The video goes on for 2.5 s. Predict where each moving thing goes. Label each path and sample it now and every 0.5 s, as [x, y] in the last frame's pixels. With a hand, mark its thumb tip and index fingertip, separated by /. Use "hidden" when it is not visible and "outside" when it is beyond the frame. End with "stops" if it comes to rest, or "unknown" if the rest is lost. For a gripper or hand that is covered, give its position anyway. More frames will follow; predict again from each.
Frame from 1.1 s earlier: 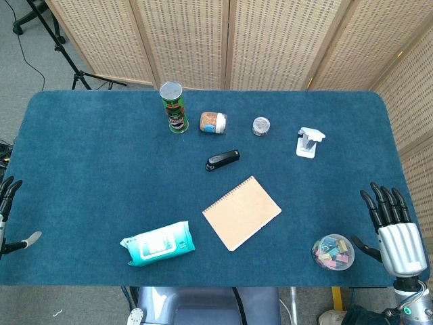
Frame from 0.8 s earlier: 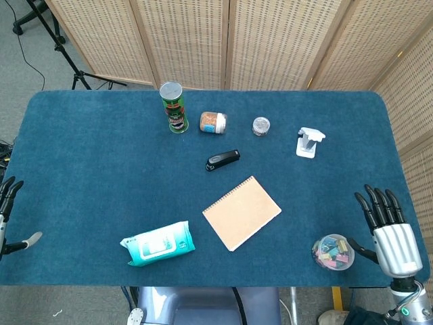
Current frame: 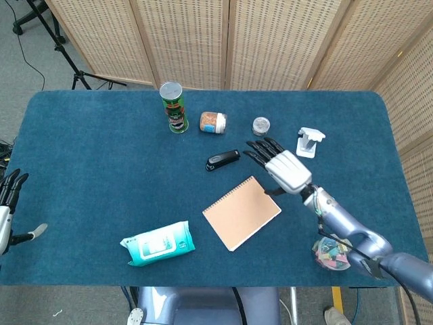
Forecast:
black stapler: [223, 160] [223, 160] [222, 159] [224, 161] [235, 186] [248, 213]
left robot hand: [46, 225]/[27, 175] [39, 217]/[17, 167] [39, 215]/[17, 165] [43, 218]/[23, 168] [49, 225]/[34, 174] [52, 230]/[39, 178]
right robot hand: [266, 192]/[244, 152] [230, 175]/[208, 139] [226, 174]/[212, 150] [227, 173]/[214, 152] [239, 195]/[224, 176] [249, 222]/[234, 204]

